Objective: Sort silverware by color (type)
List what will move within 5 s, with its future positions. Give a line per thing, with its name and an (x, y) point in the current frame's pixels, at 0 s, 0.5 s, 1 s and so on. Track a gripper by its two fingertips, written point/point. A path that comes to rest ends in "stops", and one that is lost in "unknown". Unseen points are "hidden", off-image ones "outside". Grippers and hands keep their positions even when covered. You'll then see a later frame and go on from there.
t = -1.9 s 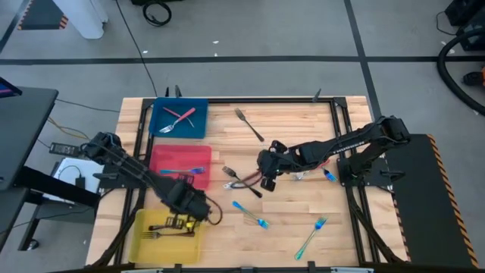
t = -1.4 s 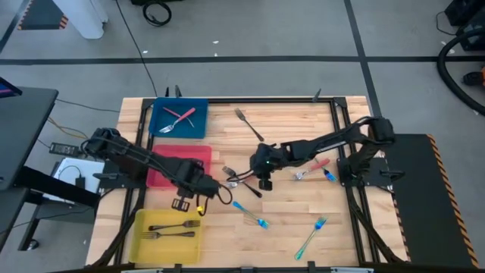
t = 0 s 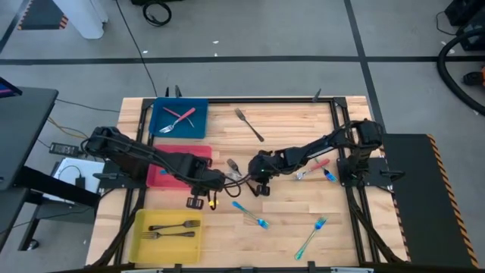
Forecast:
pink-handled fork: (249, 178) (256, 156) (263, 123) (271, 104) (266, 101) (261, 102) (260, 100) (258, 102) (256, 105) (255, 107) (253, 108)
robot's left gripper: (207, 185)/(206, 190) (213, 179)/(212, 183) (228, 154)/(227, 158) (242, 124)/(243, 128) (252, 107)/(254, 113) (259, 100)/(262, 107) (259, 102)/(262, 108) (259, 101)/(261, 107) (260, 103)/(262, 109) (259, 100)/(260, 104) (259, 105)/(259, 106)
robot's right gripper: (252, 179)/(252, 177) (258, 158)/(258, 155) (273, 127)/(275, 124) (280, 112)/(282, 110) (272, 111)/(274, 109) (269, 109)/(271, 106) (268, 107)/(270, 105) (265, 109)/(267, 107) (266, 111)/(268, 108) (264, 113)/(266, 110) (263, 115)/(264, 113)

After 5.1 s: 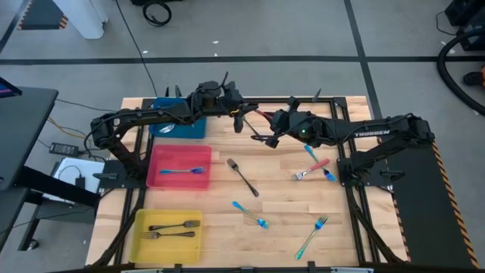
pink-handled fork: (253, 108) hidden (183, 114) (179, 118) (175, 122) (173, 126) (173, 128) (173, 128) hidden (173, 128) (173, 128)
robot's left gripper: (257, 104)/(258, 105) (224, 94)/(224, 95) (190, 105)/(191, 106) (175, 111)/(176, 113) (178, 112)/(179, 114) (185, 110)/(187, 116) (186, 117)/(188, 123) (187, 131)/(189, 137) (193, 144)/(194, 151) (202, 160)/(203, 167) (208, 175)/(209, 183)
robot's right gripper: (263, 115)/(264, 113) (264, 116)/(265, 114) (266, 115)/(267, 113) (266, 114)/(268, 112) (266, 114)/(267, 111) (266, 114)/(267, 112) (264, 120)/(265, 118) (261, 134)/(262, 131) (256, 148)/(256, 146) (257, 167)/(257, 164) (246, 186)/(246, 182)

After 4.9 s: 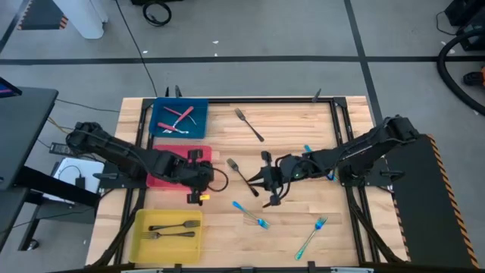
iridescent blue-green fork: (311, 238) (311, 238) (311, 238) (311, 238) (311, 238) (311, 238) (309, 234) (307, 230) (305, 225) (298, 208) (289, 186)
robot's left gripper: (209, 173)/(209, 181) (208, 178)/(208, 185) (209, 178)/(209, 185) (209, 178)/(208, 186) (209, 178)/(208, 186) (211, 179)/(211, 186) (211, 179)/(211, 186) (212, 179)/(211, 186) (212, 179)/(211, 187) (212, 179)/(211, 186) (220, 168)/(221, 175)
robot's right gripper: (248, 184)/(247, 181) (252, 192)/(251, 188) (270, 202)/(270, 198) (288, 212)/(291, 208) (308, 232)/(311, 229) (310, 231)/(309, 226) (314, 239)/(313, 233) (313, 235)/(312, 230) (306, 223)/(306, 221) (305, 222)/(305, 221) (292, 196)/(293, 195)

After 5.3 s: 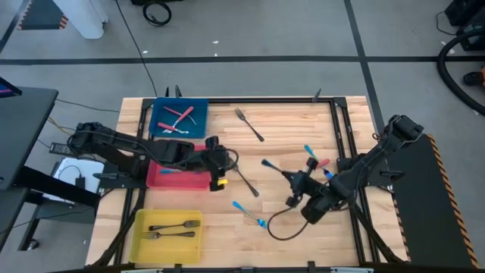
iridescent blue-green fork: (284, 174) (271, 147) (263, 133) (258, 125) (256, 122) (249, 120) (233, 121) hidden (184, 156) (182, 161) (183, 162)
robot's left gripper: (232, 160)/(233, 168) (247, 140)/(249, 147) (252, 126)/(255, 134) (253, 116)/(255, 123) (254, 117)/(254, 118) (254, 119)/(254, 119) (246, 121)/(246, 121) (212, 131)/(212, 131) (182, 153)/(182, 154) (178, 157)/(178, 158) (182, 154)/(183, 159)
robot's right gripper: (283, 173)/(284, 172) (271, 144)/(271, 144) (262, 133)/(262, 133) (258, 127)/(259, 126) (257, 124)/(257, 123) (256, 125)/(257, 123) (256, 126)/(259, 121) (262, 128)/(265, 123) stops

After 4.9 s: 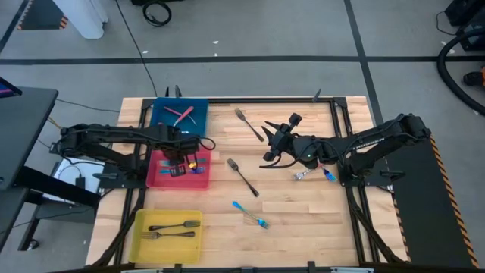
dark metal fork: (243, 177) (243, 177) (243, 177) (243, 177) (243, 178) (244, 178) (244, 178) (241, 179) (235, 184) (212, 199) (189, 214)
robot's left gripper: (179, 155)/(180, 160) (198, 151)/(199, 156) (219, 155)/(219, 160) (238, 158)/(237, 164) (244, 171)/(242, 176) (244, 175)/(241, 180) (242, 175)/(241, 178) (241, 178)/(241, 178) (234, 181)/(233, 182) (205, 192)/(205, 192) (183, 213)/(183, 213)
robot's right gripper: (262, 126)/(265, 122) (256, 135)/(259, 130) (256, 141)/(258, 137) (257, 138)/(260, 133) (258, 140)/(260, 135) (258, 141)/(259, 136) (257, 151)/(258, 146) (259, 161)/(261, 157) stops

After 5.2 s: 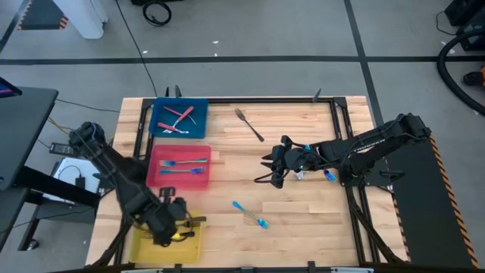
robot's left gripper: (177, 219)/(177, 220) (168, 228)/(168, 228) (169, 224)/(169, 227) (174, 232)/(174, 237) (179, 228)/(179, 233) (192, 211)/(192, 216) (209, 176)/(208, 181) (210, 164)/(210, 169) stops
robot's right gripper: (261, 163)/(262, 159) (260, 163)/(262, 158) (264, 167)/(266, 162) (275, 166)/(277, 162) (302, 167)/(304, 163) (314, 175)/(315, 170) (312, 173)/(313, 168) (308, 171)/(309, 167) (305, 171)/(306, 166) (300, 170)/(302, 165) (293, 173)/(294, 168)

